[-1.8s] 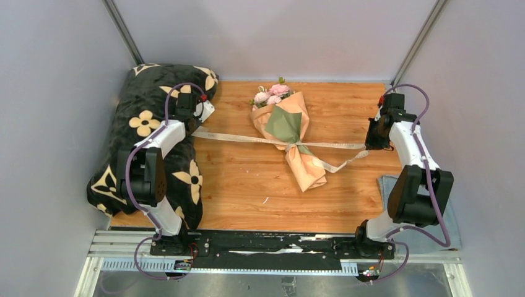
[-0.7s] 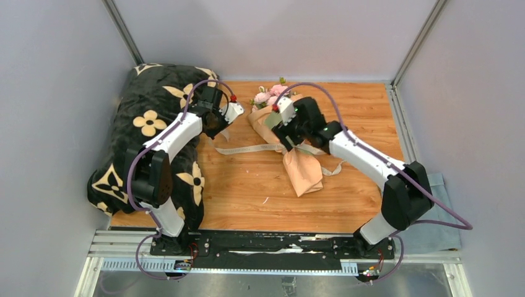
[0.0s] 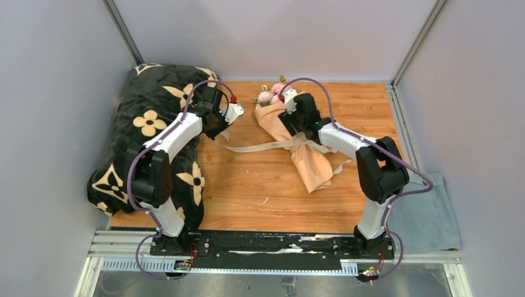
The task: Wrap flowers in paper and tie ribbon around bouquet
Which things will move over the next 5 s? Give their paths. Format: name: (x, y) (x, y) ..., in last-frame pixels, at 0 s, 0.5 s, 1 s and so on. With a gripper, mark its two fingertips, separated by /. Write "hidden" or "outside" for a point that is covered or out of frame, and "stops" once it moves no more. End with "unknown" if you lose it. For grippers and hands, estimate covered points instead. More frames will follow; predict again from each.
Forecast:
pink flower bouquet in peach paper: (293, 133) (301, 130) (301, 130) (301, 130) (301, 130) (302, 129) (298, 130) (280, 133) (276, 133) stops
cream ribbon: (294, 145) (305, 143) (306, 143) (307, 144) (307, 144) (306, 143) (299, 146) (285, 153) stops
robot's left gripper: (215, 134)/(215, 134) (215, 131)/(215, 131) (216, 132)/(216, 132) (222, 128)/(228, 144) (269, 134)/(270, 152) (276, 133)/(278, 150) (281, 146)/(281, 150) (242, 137)/(244, 153) (256, 143)/(261, 153) (259, 149)/(259, 149) (239, 147)/(239, 147)
robot's right gripper: (291, 125)/(305, 115) (309, 124)/(325, 118) (334, 124)/(350, 126) (349, 144)/(363, 135) (344, 149)/(348, 134) (343, 144)/(343, 144) (327, 146)/(327, 146) (292, 161)/(292, 161) (290, 160)/(290, 160) (293, 159)/(293, 159) (313, 145)/(313, 145)

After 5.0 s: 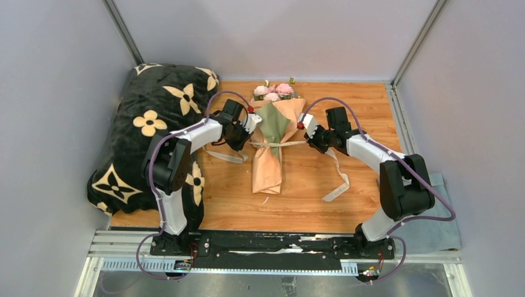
pink flower bouquet in peach paper: (273, 131) (269, 129) (264, 127) (263, 128) (264, 132) (266, 148) (267, 153) stops
cream ribbon: (285, 150) (282, 149) (280, 147) (278, 147) (275, 152) (270, 166) stops
robot's left gripper: (241, 148)/(241, 148) (217, 142)/(217, 142) (208, 142)/(208, 142) (211, 143)/(211, 143) (250, 154)/(250, 154) (264, 152)/(264, 152) (272, 153)/(272, 153) (276, 153)/(276, 153) (260, 143)/(267, 155) (259, 149)/(260, 168) (266, 159)/(267, 171)
robot's right gripper: (310, 145)/(310, 145) (331, 146)/(331, 146) (334, 148)/(334, 148) (333, 145)/(333, 145) (307, 148)/(312, 140) (279, 166)/(284, 148) (258, 174)/(263, 160) (259, 165)/(259, 165) (261, 168)/(261, 168) (261, 175)/(261, 175) (262, 175)/(262, 175)

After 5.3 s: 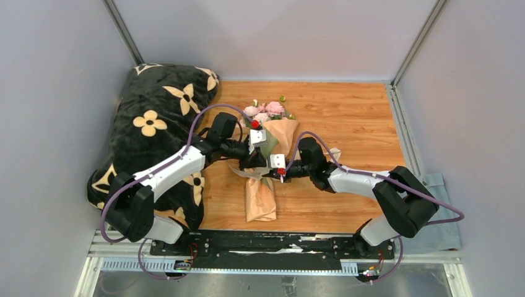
cream ribbon: (273, 169) (273, 169) (273, 169) (273, 170) (276, 170) (280, 169) (282, 169) (281, 166) (256, 160) (251, 166) (247, 172)
robot's left gripper: (267, 165)/(267, 166) (265, 164)/(265, 168) (267, 154)/(268, 172) (270, 166)/(270, 166) (264, 162)/(264, 162) (267, 159)/(267, 159) (270, 161)/(270, 161) (268, 162)/(268, 162) (267, 165)/(267, 165) (264, 170)/(264, 170) (264, 168)/(264, 168)
robot's right gripper: (262, 175)/(262, 175) (264, 176)/(264, 176) (262, 172)/(262, 172) (263, 171)/(263, 171) (287, 157)/(295, 142) (332, 153)/(344, 152) (333, 152)/(338, 152) (333, 134)/(333, 134) (236, 111)/(236, 111) (210, 131)/(216, 118) (274, 131)/(282, 111)

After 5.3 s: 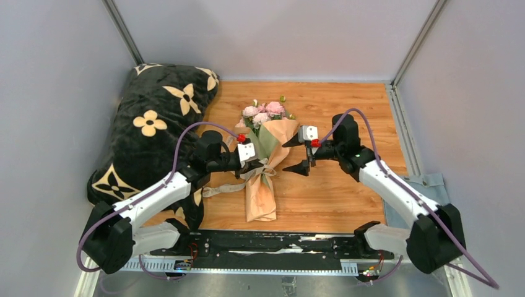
cream ribbon: (244, 176) (244, 176) (244, 176) (245, 175) (247, 173) (248, 172) (250, 172) (261, 171) (265, 175) (268, 179) (270, 181)
robot's left gripper: (264, 165)/(264, 165) (264, 165)/(264, 165) (265, 166)/(265, 166) (258, 152)/(262, 170) (216, 176)/(215, 189) (217, 184)/(214, 198) (216, 187)/(216, 187) (256, 194)/(256, 194) (295, 190)/(291, 209) (240, 153)/(245, 163) (218, 148)/(228, 153)
robot's right gripper: (282, 168)/(282, 147) (270, 169)/(267, 152) (264, 165)/(263, 160) (264, 159)/(264, 159) (266, 155)/(266, 155) (270, 150)/(270, 150) (271, 150)/(271, 150) (267, 144)/(267, 144) (267, 146)/(267, 146) (256, 156)/(256, 156) (240, 180)/(239, 174)

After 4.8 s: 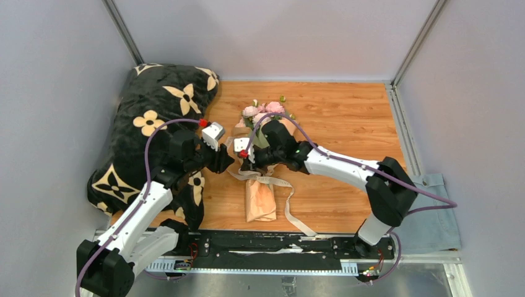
robot's left gripper: (227, 154)/(234, 159) (221, 146)/(230, 153) (261, 171)/(261, 181) (266, 172)/(264, 183) (262, 178)/(262, 180) (259, 171)/(259, 171) (261, 174)/(261, 174) (262, 173)/(262, 173) (261, 172)/(261, 172) stops
robot's right gripper: (241, 170)/(241, 170) (242, 183)/(240, 164) (272, 157)/(277, 148) (268, 168)/(270, 165) (270, 169)/(270, 169) (271, 171)/(271, 171) (279, 160)/(281, 158) (269, 169)/(270, 168) (266, 173)/(267, 171) (262, 175)/(263, 171) (264, 175)/(264, 175)

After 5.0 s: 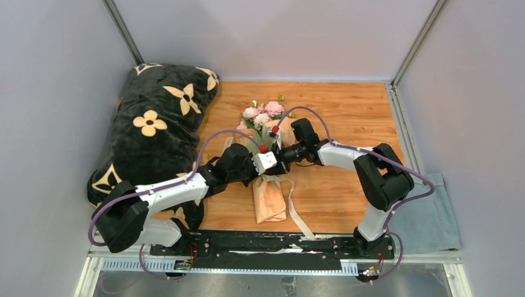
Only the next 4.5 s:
robot's left gripper: (260, 169)/(262, 173) (259, 170)/(259, 178) (264, 172)/(262, 177) (266, 170)/(265, 172) (265, 169)/(265, 169) (266, 171)/(266, 171) (264, 176)/(264, 176) stops

